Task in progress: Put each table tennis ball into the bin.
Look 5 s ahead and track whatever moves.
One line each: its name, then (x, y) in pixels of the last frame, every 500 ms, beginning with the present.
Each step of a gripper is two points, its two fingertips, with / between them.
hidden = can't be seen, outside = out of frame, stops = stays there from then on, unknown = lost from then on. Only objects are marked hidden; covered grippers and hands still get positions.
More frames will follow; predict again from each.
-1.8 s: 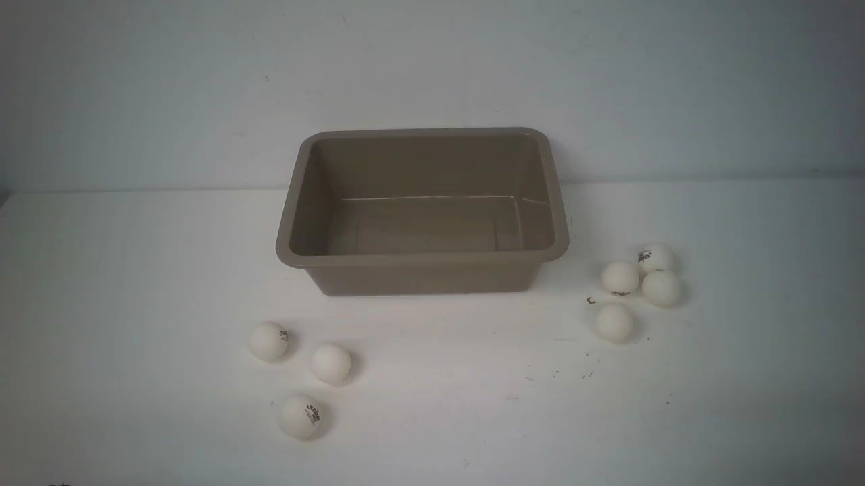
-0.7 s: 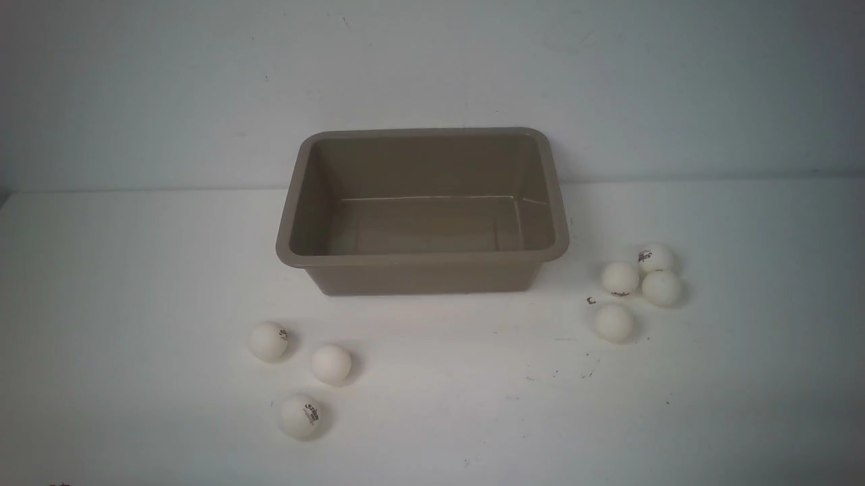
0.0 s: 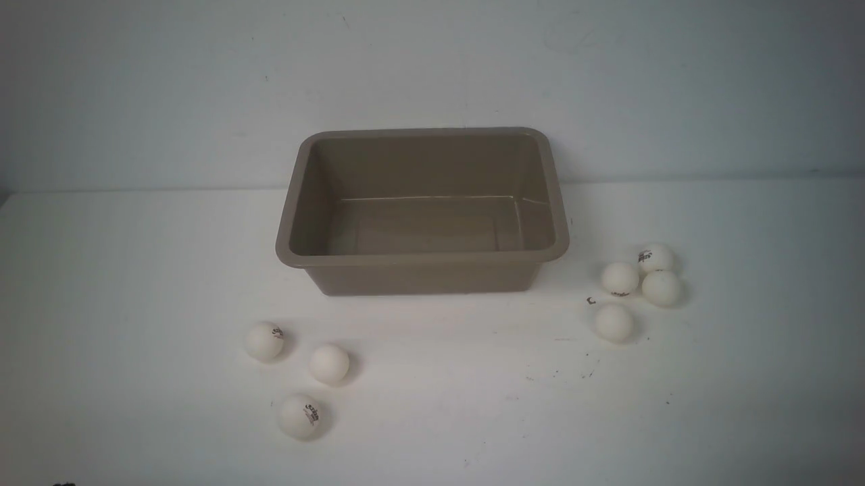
white table tennis ball: (299, 416) (300, 416) (300, 416) (299, 417) (292, 418) (286, 420) (283, 422) (280, 425) hidden hidden hidden
robot's left gripper: outside outside outside outside (170, 347)/(170, 347) (196, 402)/(206, 402) (238, 382)/(258, 382) (242, 409)/(284, 426) (255, 417)/(298, 435) (275, 415)/(309, 425) (284, 382)/(315, 389)
robot's right gripper: outside outside outside outside (845, 321)/(846, 321) (837, 337)/(838, 337) (829, 339)/(830, 338) (826, 336)/(827, 336) (817, 346)/(818, 345) stops

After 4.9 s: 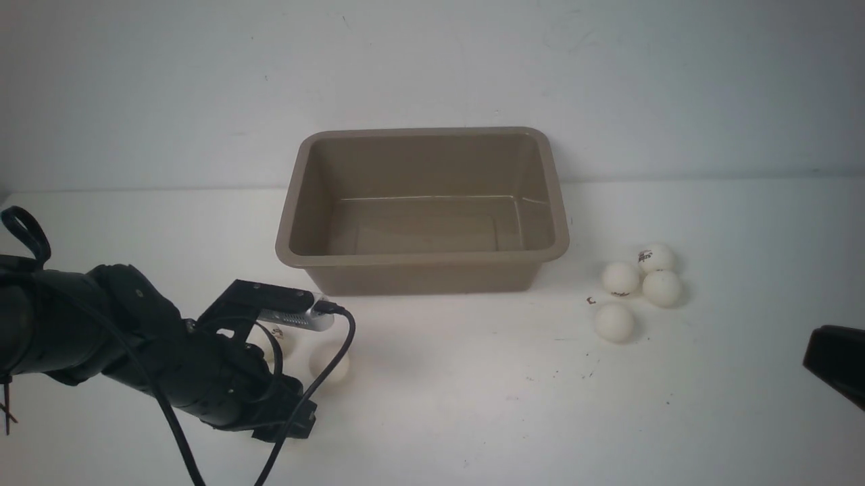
white table tennis ball: hidden hidden hidden (352, 226) (387, 228) (416, 198) (439, 200) (467, 199) (476, 199) (473, 200) (461, 200)
robot's left gripper: (284, 419)/(314, 426) (299, 174)/(331, 180) (347, 215)/(373, 227) (334, 203)/(375, 227) (208, 160)/(262, 192) (205, 280)/(256, 310) (229, 317)/(276, 345) (245, 330)/(290, 356) (245, 339)/(273, 353) (224, 142)/(261, 155) (335, 211)/(363, 226)
robot's right gripper: (818, 345)/(819, 345) (818, 344)/(819, 344) (805, 366)/(806, 366) (800, 377)/(801, 377) (799, 378)/(800, 378) (797, 382)/(798, 381) (797, 384)/(798, 383) (794, 388)/(795, 387) (792, 386)/(793, 386) (793, 384)/(794, 383) (785, 402)/(786, 402)

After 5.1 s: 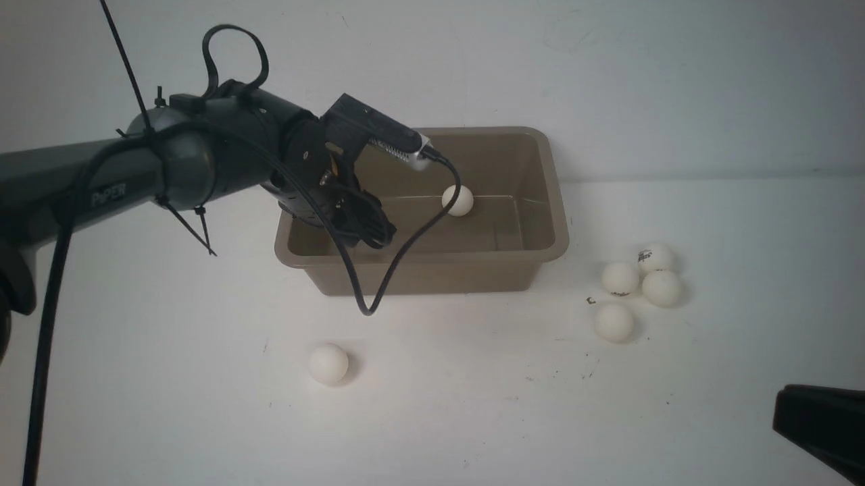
white table tennis ball: (328, 363) (328, 363) (328, 363) hidden hidden hidden hidden (397, 215) (392, 241) (400, 249) (411, 252)
robot's left gripper: (335, 214)/(366, 232) (255, 190)/(306, 218) (274, 331)/(321, 353) (301, 348)/(344, 369) (312, 351)/(354, 371) (339, 331)/(369, 346) (387, 157)/(416, 172) (392, 207)/(419, 223) (375, 150)/(414, 171) (311, 125)/(311, 125) (198, 270)/(198, 270)
robot's right gripper: (783, 406)/(784, 406) (783, 407)/(784, 407) (782, 411)/(783, 410) (780, 415)/(781, 415) (780, 416)/(780, 415) (780, 416)/(780, 415) (783, 408)/(784, 407) (775, 428)/(776, 427) (786, 400)/(787, 400) (782, 255)/(784, 254) (681, 273)/(682, 272)

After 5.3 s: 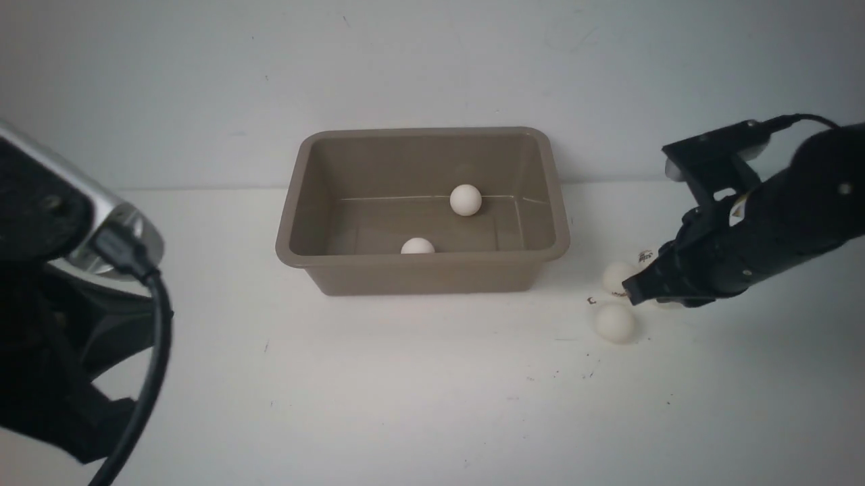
white table tennis ball: (418, 254) (424, 247) (426, 243) (426, 243) (426, 243) (426, 243) (426, 243) (411, 242) (391, 243) (384, 244) (384, 244)
white table tennis ball: (614, 321) (614, 321) (614, 321) (614, 321) hidden hidden (484, 250) (447, 246) (425, 243) stops
robot's left gripper: (156, 323)/(156, 323) (84, 396)/(84, 396) (51, 407)/(51, 407) (51, 409)/(51, 409) (50, 410)/(50, 410) (50, 411)/(50, 411) outside outside outside stops
robot's right gripper: (661, 291)/(662, 290) (603, 308)/(635, 296) (583, 323)/(630, 305) (601, 338)/(638, 322) (613, 329)/(646, 315) (550, 198)/(583, 185) (476, 221)/(513, 203) (576, 127)/(625, 104) (629, 208)/(677, 193) (644, 289)/(683, 274) (665, 277)/(704, 264)

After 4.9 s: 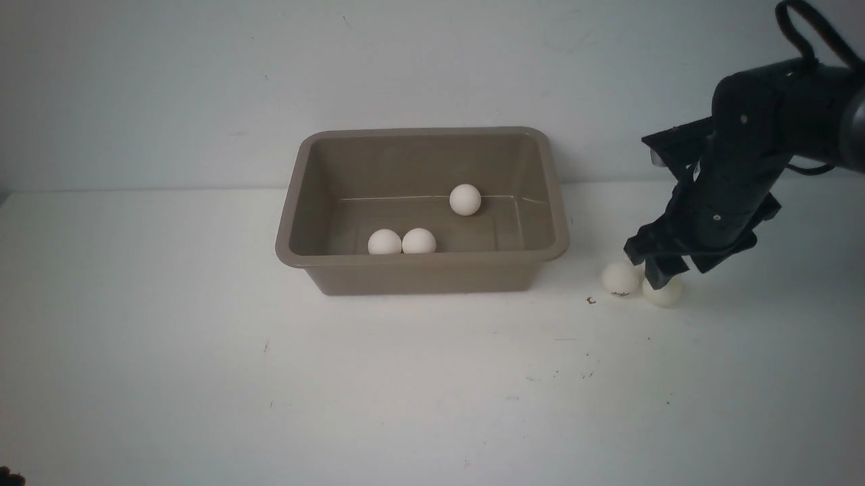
white table tennis ball: (661, 288) (661, 288) (661, 288) (666, 287) hidden hidden hidden (515, 257) (515, 262) hidden hidden
white table tennis ball: (655, 261) (655, 261) hidden (651, 250) (650, 246) (649, 239) (649, 239) (649, 239) (649, 239) (649, 239) hidden
robot's left gripper: outside (5, 485)/(5, 485) (5, 484)/(5, 484) (5, 474)/(5, 474) (5, 471)/(5, 471) stops
robot's right gripper: (659, 279)/(699, 265) (653, 273)/(691, 261) (648, 290)/(685, 278) (648, 296)/(678, 286) (652, 201)/(687, 187) (536, 190)/(567, 175) (514, 221)/(542, 207) (501, 194)/(538, 173) (619, 174)/(662, 156) (608, 256)/(643, 242) (580, 275)/(614, 258)

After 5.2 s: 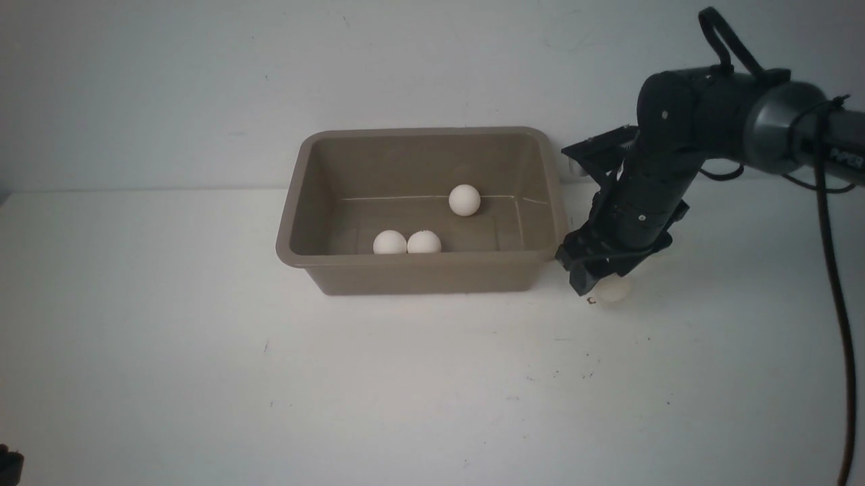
white table tennis ball: (389, 246) (389, 246) (389, 246) (389, 246) (389, 246) (389, 246) (384, 245) (364, 240) (349, 235) (346, 240) (342, 246)
white table tennis ball: (424, 246) (424, 246) (424, 246) (424, 246) (424, 246) (424, 246) (424, 242) (427, 242) (427, 248) (417, 246) (408, 238)
white table tennis ball: (611, 285) (610, 287) (607, 294) (617, 282) (634, 252) hidden hidden hidden hidden (453, 264) (449, 262)
robot's right gripper: (580, 289)/(613, 272) (589, 294)/(622, 276) (592, 289)/(625, 271) (591, 304)/(624, 286) (617, 269)/(645, 252) (499, 183)/(527, 166) (470, 243)/(502, 220) (556, 125)/(599, 94) (617, 149)/(662, 132) (613, 203)/(654, 185) (621, 203)/(663, 187)

